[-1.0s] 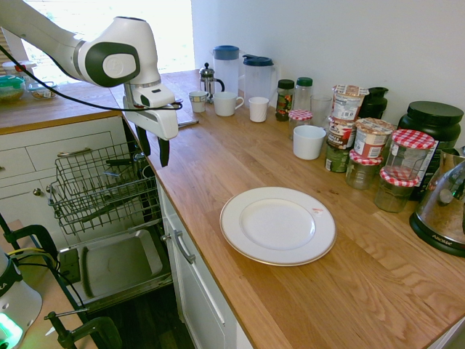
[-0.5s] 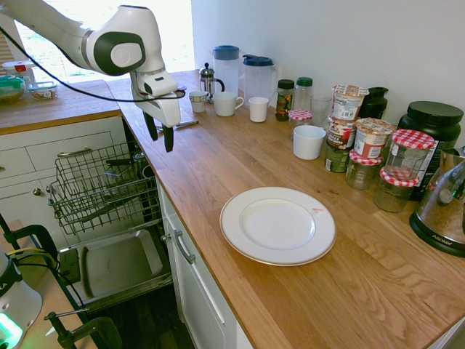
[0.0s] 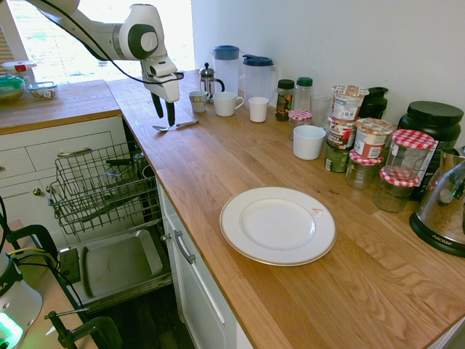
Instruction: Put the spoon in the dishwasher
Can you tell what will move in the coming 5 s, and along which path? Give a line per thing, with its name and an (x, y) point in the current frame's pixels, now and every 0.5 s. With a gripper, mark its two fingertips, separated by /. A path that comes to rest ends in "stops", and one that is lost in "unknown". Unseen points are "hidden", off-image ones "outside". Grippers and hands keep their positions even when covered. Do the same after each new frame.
metal spoon: (174, 127) (174, 127) (174, 127) (174, 127) (174, 127) (174, 127) (174, 127) (174, 127) (166, 127) (157, 127) (126, 137)
gripper: (173, 124)/(163, 117) (180, 118)/(170, 112) (181, 126)/(172, 119) (179, 128)/(171, 121) (179, 128)/(170, 121) (180, 130)/(172, 123) (179, 130)/(171, 123) (178, 129)/(173, 125) (177, 128)/(174, 126) (159, 128)/(159, 128) (123, 130)/(123, 130)

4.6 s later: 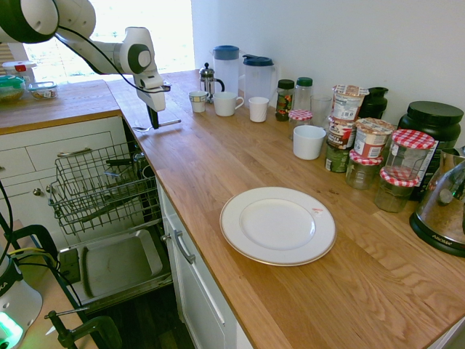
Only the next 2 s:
metal spoon: (155, 127) (118, 139) (97, 155) (98, 174) (100, 193)
gripper: (153, 126)/(153, 126) (115, 136)/(115, 136) (89, 161)/(89, 161) (91, 189)/(91, 189) (98, 198)/(98, 197)

